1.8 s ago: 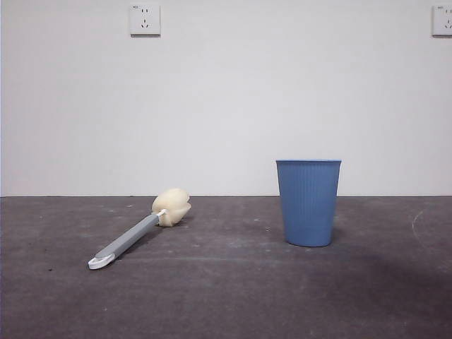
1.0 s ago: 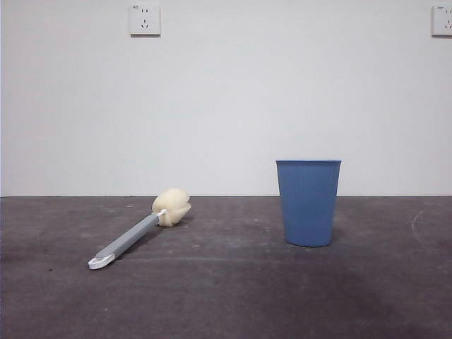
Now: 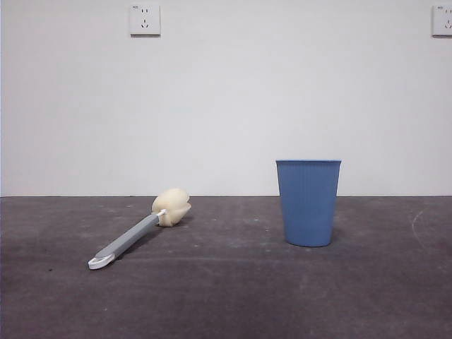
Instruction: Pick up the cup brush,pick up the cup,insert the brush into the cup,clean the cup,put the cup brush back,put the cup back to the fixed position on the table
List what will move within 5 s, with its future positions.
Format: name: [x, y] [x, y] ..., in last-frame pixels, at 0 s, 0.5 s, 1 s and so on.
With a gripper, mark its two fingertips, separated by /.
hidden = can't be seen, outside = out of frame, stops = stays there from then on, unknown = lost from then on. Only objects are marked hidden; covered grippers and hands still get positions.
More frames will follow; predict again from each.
sponge cup brush with grey handle: [143, 227] [143, 227] [143, 227] [143, 227] [143, 227] [143, 227] [144, 226] [147, 217] [153, 193] [151, 157] [127, 94]
left gripper: outside outside [72, 161]/[139, 151] [78, 208]/[143, 206] [80, 247]/[146, 250] [81, 255]/[137, 259] [95, 254]/[118, 258] [97, 243]/[117, 247] [103, 216]/[123, 220] [97, 177]/[118, 181] [60, 113]/[81, 114]
right gripper: outside outside outside outside outside outside outside outside outside [395, 28]/[451, 81] [344, 102]/[398, 141]

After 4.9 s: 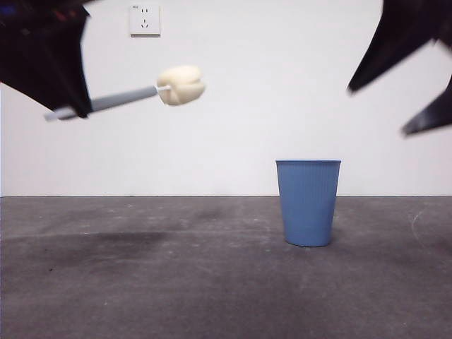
sponge cup brush with grey handle: [130, 96] [107, 82] [108, 81] [107, 82] [105, 93] [118, 112] [151, 128] [196, 139] [205, 138] [153, 131] [177, 134]
blue ribbed plastic cup: [309, 202] [309, 202] [309, 202] [309, 199] [318, 176] [351, 150] [373, 145] [341, 141] [316, 149] [310, 149] [307, 149]
left gripper: [64, 115]/[85, 117] [31, 100]/[50, 100] [33, 99]/[52, 99] [31, 100]/[50, 100] [15, 109]/[31, 109] [2, 126]/[11, 126] [11, 139]/[21, 144] [62, 143]/[73, 150] [83, 128]/[90, 133] [5, 110]/[10, 112] [40, 119]/[52, 124]
right gripper: [350, 90]/[404, 132] [300, 189]/[353, 206] [288, 203]/[337, 216] [282, 212]/[326, 222] [297, 196]/[337, 200] [353, 177]/[374, 170] [400, 177]/[392, 161] [376, 170]/[361, 151] [355, 177]/[336, 154] [347, 179]/[330, 155] [344, 179]/[327, 155]

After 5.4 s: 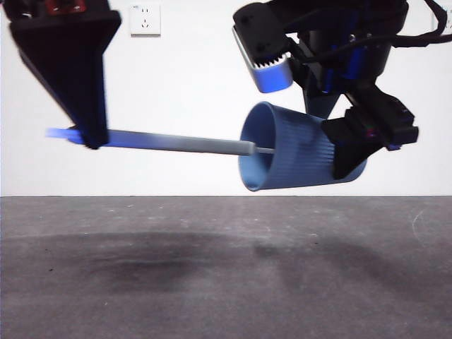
sponge cup brush with grey handle: [202, 145] [132, 120] [105, 112] [130, 177] [128, 226] stops
blue ribbed plastic cup: [301, 148] [305, 141] [295, 99] [295, 21] [314, 6] [301, 4] [278, 49] [281, 178] [295, 190] [298, 201] [299, 201]
left gripper: [82, 141]/[97, 148] [6, 134]/[17, 138] outside [78, 199]/[98, 204] [80, 252]/[102, 257] [81, 227]/[115, 227] [79, 175]/[130, 172] outside outside outside outside
right gripper: [338, 178]/[321, 154] [329, 179]/[331, 158] [294, 128]/[327, 120] [271, 25]/[334, 38] [290, 2]/[355, 19] [275, 1]/[339, 19] [251, 54]/[308, 66] [263, 202]/[305, 198] [276, 212]/[317, 209] [276, 223]/[325, 221] [299, 199]/[367, 203]

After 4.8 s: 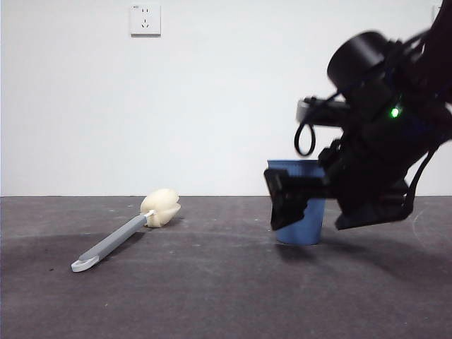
right gripper: [273, 227]/[337, 225] [345, 148]/[419, 163] [409, 31]/[451, 57] [446, 38]/[451, 71] [447, 40]/[451, 72] [447, 40]/[451, 72] [447, 40]/[451, 72] [447, 40]/[451, 72] [447, 40]/[451, 72] [446, 37]/[451, 69] [443, 23]/[451, 57]

